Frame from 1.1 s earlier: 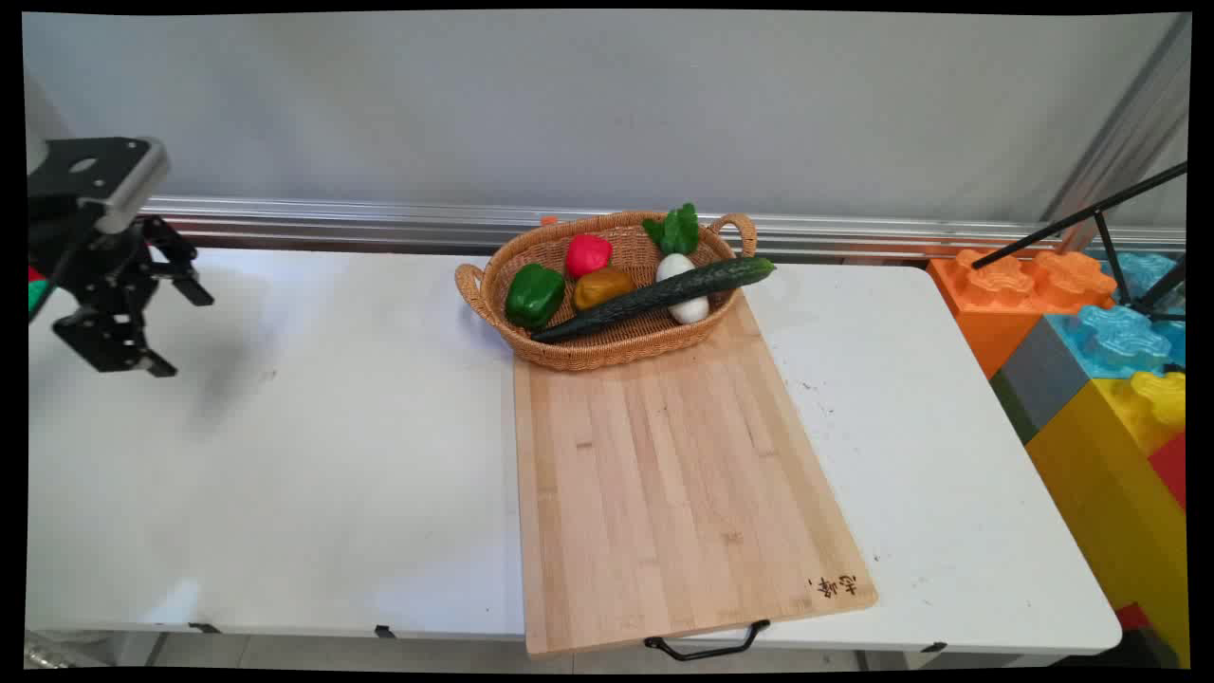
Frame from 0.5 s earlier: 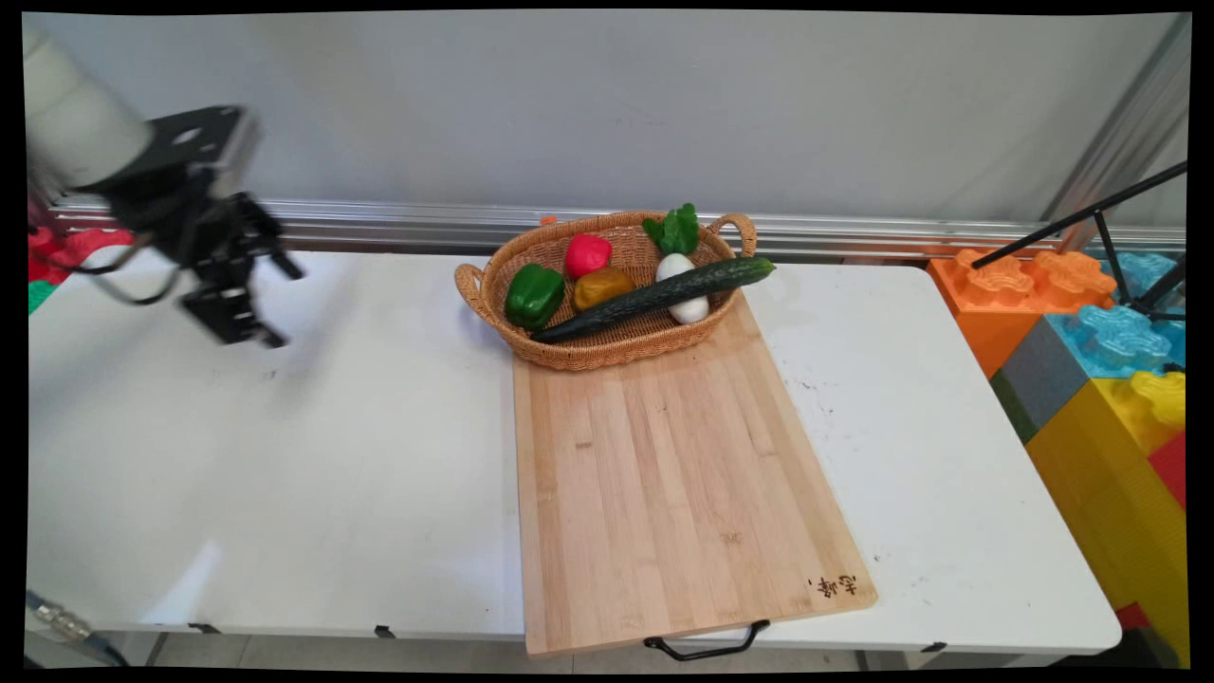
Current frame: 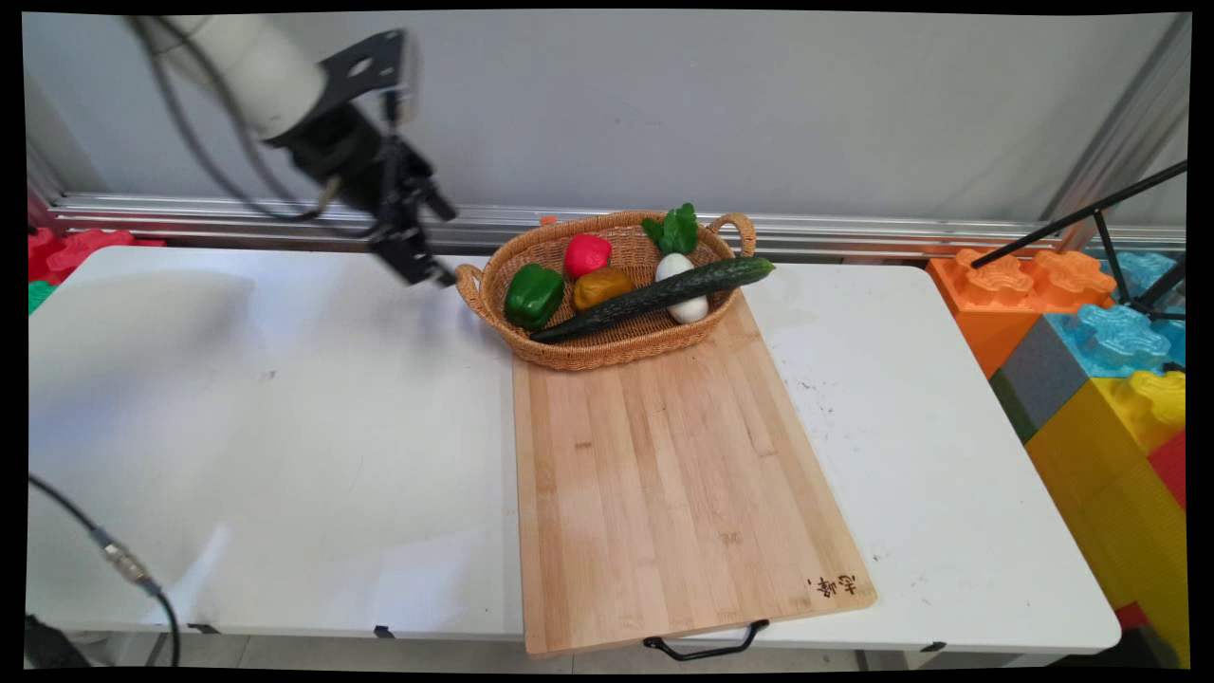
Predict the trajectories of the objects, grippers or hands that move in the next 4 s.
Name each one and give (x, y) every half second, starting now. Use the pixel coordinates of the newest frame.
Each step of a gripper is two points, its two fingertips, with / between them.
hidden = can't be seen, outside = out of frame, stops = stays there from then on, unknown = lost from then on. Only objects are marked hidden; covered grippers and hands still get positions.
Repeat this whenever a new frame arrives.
dark green cucumber: (662, 294) (662, 294) (662, 294) (662, 287) (662, 276) (672, 272) (700, 279) (704, 317) (683, 379)
black robot gripper: (450, 281)/(451, 214) (547, 272)/(537, 211) (610, 293)/(599, 240) (633, 296)/(623, 253) (644, 292)/(634, 258) (660, 292)/(650, 265) (690, 303)/(678, 273) (696, 342)/(684, 310) (677, 402)/(670, 372)

